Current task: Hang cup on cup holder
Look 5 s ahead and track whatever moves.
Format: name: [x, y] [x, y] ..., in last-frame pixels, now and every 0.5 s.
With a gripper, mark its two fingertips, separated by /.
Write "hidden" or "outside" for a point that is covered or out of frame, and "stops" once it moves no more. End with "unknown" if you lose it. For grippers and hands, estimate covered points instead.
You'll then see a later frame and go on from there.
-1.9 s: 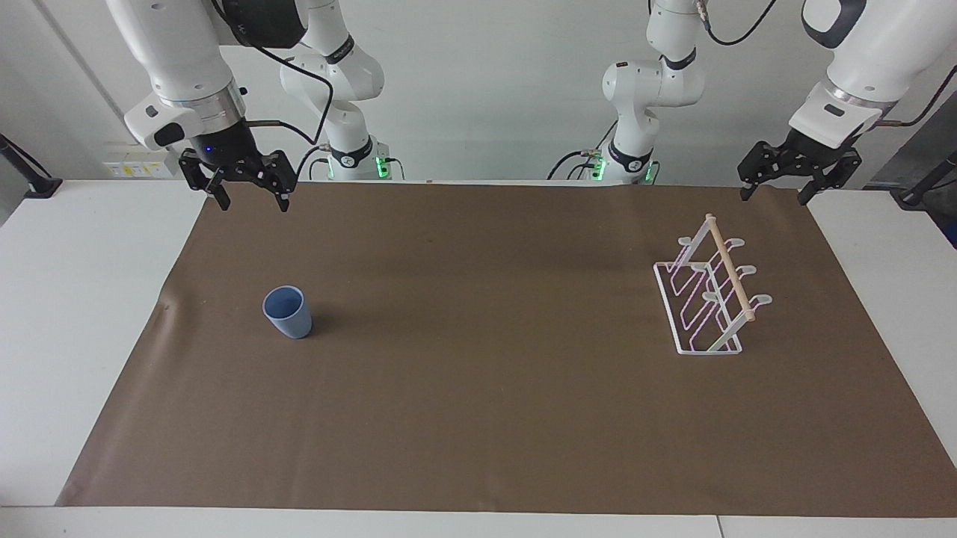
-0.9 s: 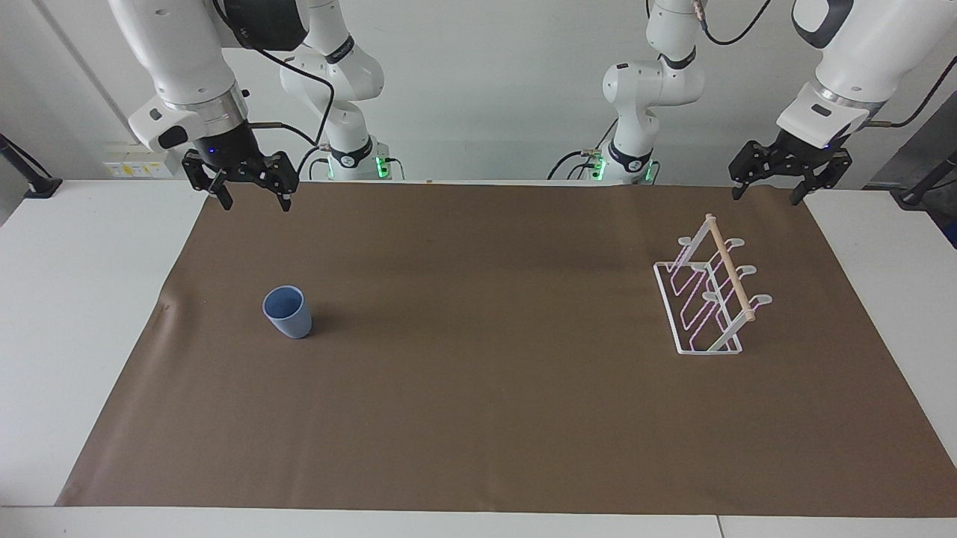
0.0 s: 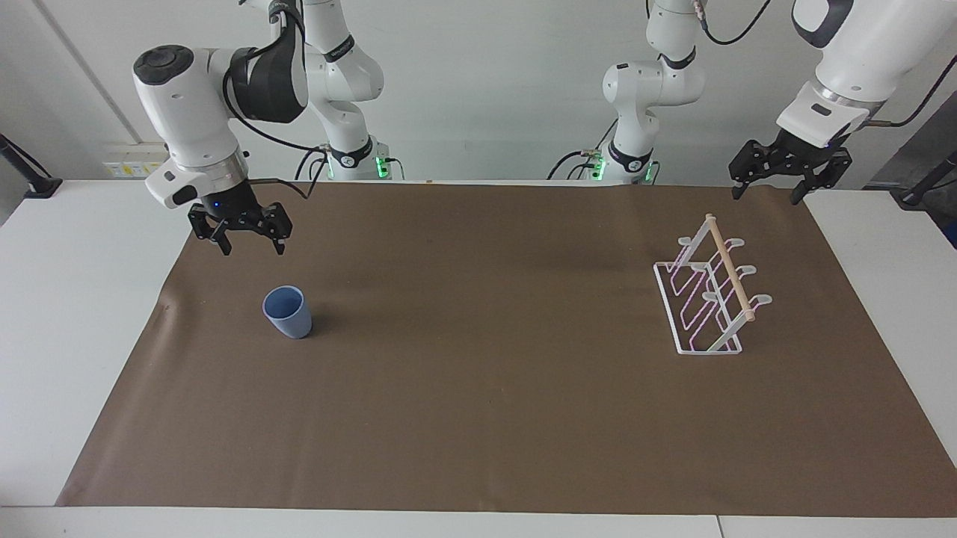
blue cup: [289, 311] [289, 311] [289, 311] [289, 311] [294, 307] [315, 285] [369, 250] [426, 204] [463, 173] [469, 173] [478, 168]
robot's left gripper: [740, 194]/[794, 199] [741, 194]/[796, 199] [741, 194]/[796, 199] [742, 194]/[796, 199] [742, 194]/[796, 199] [742, 194]/[796, 199] [740, 194]/[795, 198] [719, 196]/[774, 214] [643, 180]/[682, 216] [584, 166]/[609, 204] [557, 160]/[578, 196]
robot's right gripper: [230, 252]/[280, 252] [240, 298]/[285, 294] [244, 306]/[288, 302] [259, 309]/[278, 307] [269, 307]/[271, 307] [291, 284]/[293, 284] [346, 258]/[348, 257] [404, 216]/[405, 215] [445, 184]/[446, 183] [450, 186]/[450, 185] [465, 180]/[465, 179]

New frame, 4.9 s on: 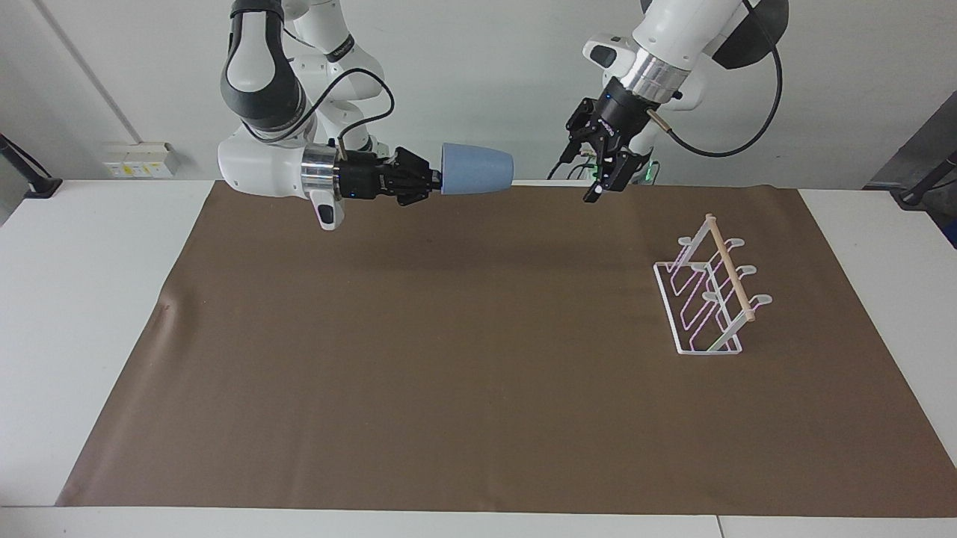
blue cup: [476, 169] [485, 167] [487, 166] [486, 166] [484, 166] [478, 168] [477, 172] [508, 183] [586, 205] [653, 234] [688, 256]
robot's left gripper: [567, 162]/[589, 199] [525, 150]/[545, 184] [504, 143]/[522, 178] [488, 148]/[509, 182] [486, 153]/[504, 181] [485, 153]/[503, 181] [479, 155]/[496, 182] [509, 164]/[525, 190] [589, 186]/[612, 209] [665, 216]/[681, 240] [694, 236]/[703, 262]
robot's right gripper: [457, 183]/[457, 182] [468, 180]/[469, 179] [468, 180]/[468, 179] [468, 180]/[468, 179] [467, 180]/[467, 179] [465, 181]/[466, 179] [450, 196]/[451, 173] [406, 235]/[420, 212] [335, 263]/[373, 249] [262, 256]/[311, 248] [209, 195]/[263, 195]

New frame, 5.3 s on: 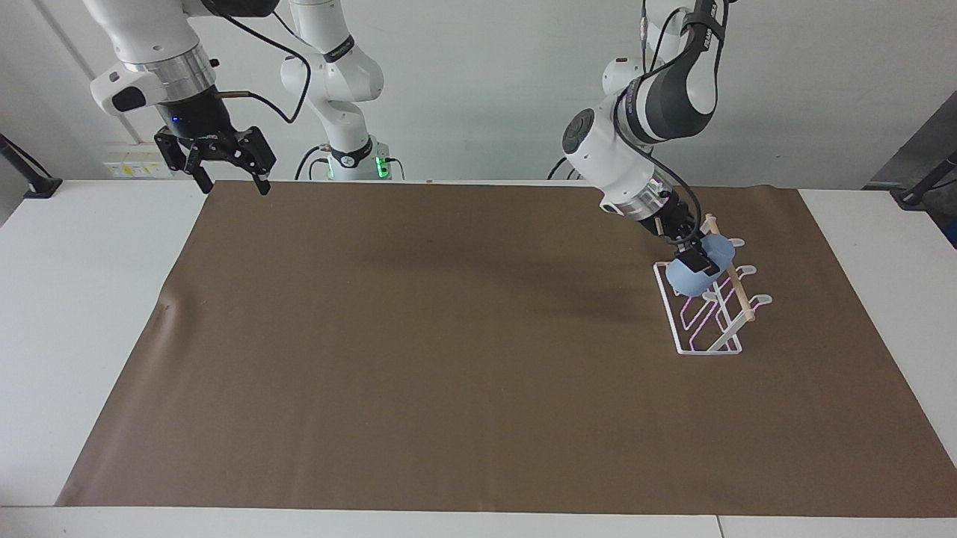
blue cup: [700, 266] [718, 280] [717, 285] [694, 311] stops
robot's left gripper: [707, 244]/[716, 270] [725, 258]/[733, 284] [726, 264]/[733, 290] [726, 261]/[736, 293] [714, 243]/[737, 275] [671, 239]/[715, 260] [665, 217]/[718, 223] [701, 204]/[752, 203] [713, 201]/[764, 198] [720, 200]/[770, 197] [721, 199]/[771, 195]
robot's right gripper: [211, 190]/[264, 191] [211, 187]/[264, 189] [204, 188]/[257, 191] [206, 188]/[259, 190] [203, 187]/[257, 191] [206, 187]/[260, 190] [207, 188]/[262, 189] [206, 185]/[261, 186] [202, 172]/[258, 173] [207, 176]/[262, 177] [209, 178]/[263, 179]

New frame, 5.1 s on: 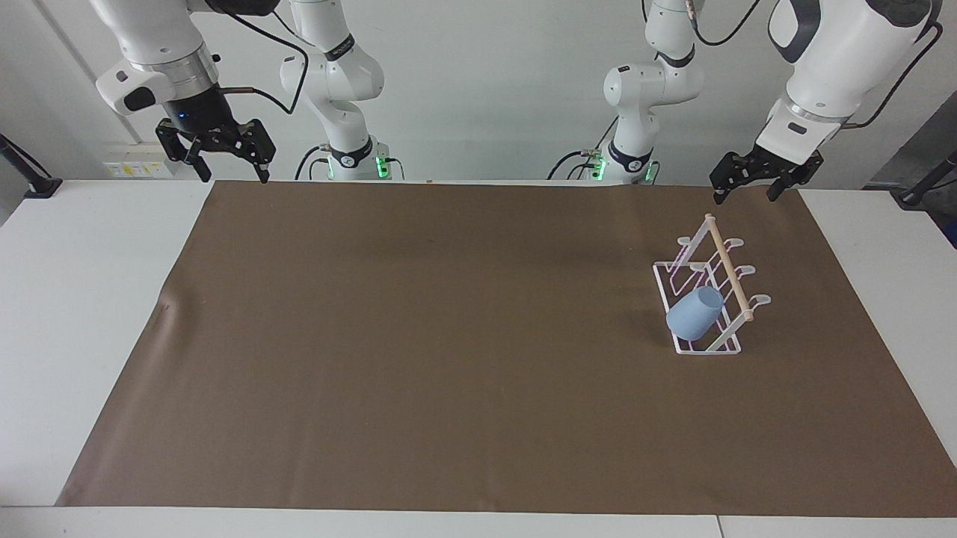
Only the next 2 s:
robot's left gripper: [722, 199]/[772, 195] [751, 191]/[801, 185] [750, 192]/[801, 187] [747, 192]/[798, 188] [752, 196]/[805, 193]

